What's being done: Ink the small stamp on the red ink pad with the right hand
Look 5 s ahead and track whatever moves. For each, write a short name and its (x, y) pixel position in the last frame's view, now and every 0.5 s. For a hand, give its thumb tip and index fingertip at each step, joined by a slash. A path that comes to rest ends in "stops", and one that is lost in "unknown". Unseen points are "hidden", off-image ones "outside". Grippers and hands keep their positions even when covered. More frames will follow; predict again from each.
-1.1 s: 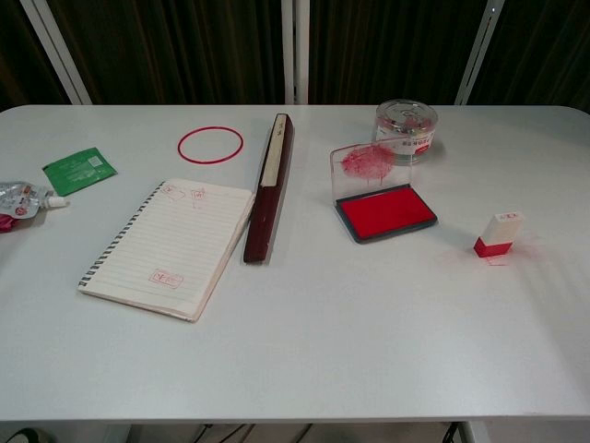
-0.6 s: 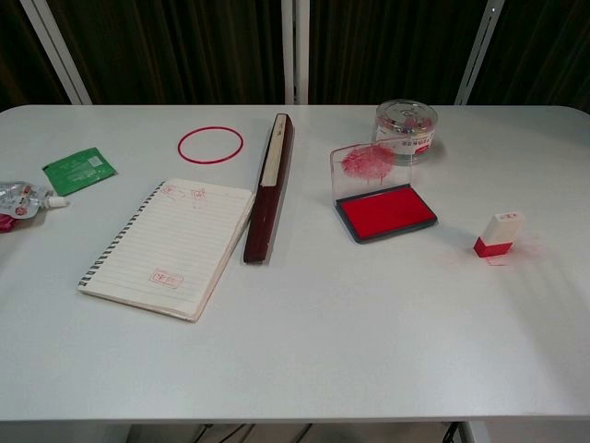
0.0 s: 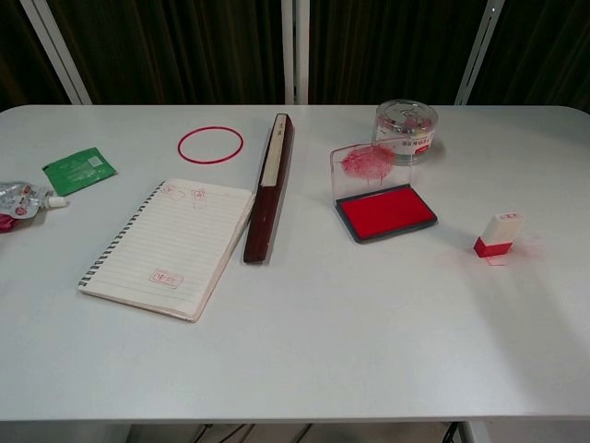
small white and red stamp: (499, 234) (499, 234) (499, 234) (499, 234) (499, 234) (498, 234) (498, 232) (485, 217) (454, 186) (410, 197) (404, 201)
right robot hand: outside (588, 246)/(525, 140) (530, 247)/(478, 165) (508, 242)/(482, 206) (501, 239)/(485, 215) (499, 235)/(488, 218) (497, 234)/(488, 221) (485, 219)/(476, 206) (454, 186)/(445, 174) (406, 198)/(397, 185) (400, 203)/(391, 190)

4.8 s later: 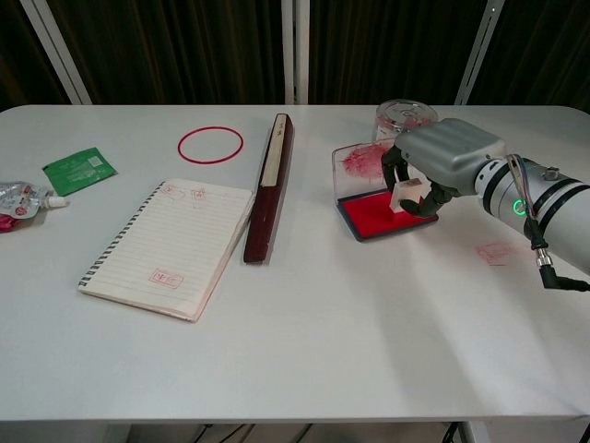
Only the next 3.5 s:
small white and red stamp: (405, 201) (404, 200) (468, 211) (505, 224) (503, 233) stops
right robot hand: (401, 203)/(392, 190) (399, 202)/(391, 189) (465, 213)/(457, 200) (504, 225)/(495, 212) (502, 235)/(492, 222) (500, 236)/(490, 225) (507, 242)/(483, 202) outside

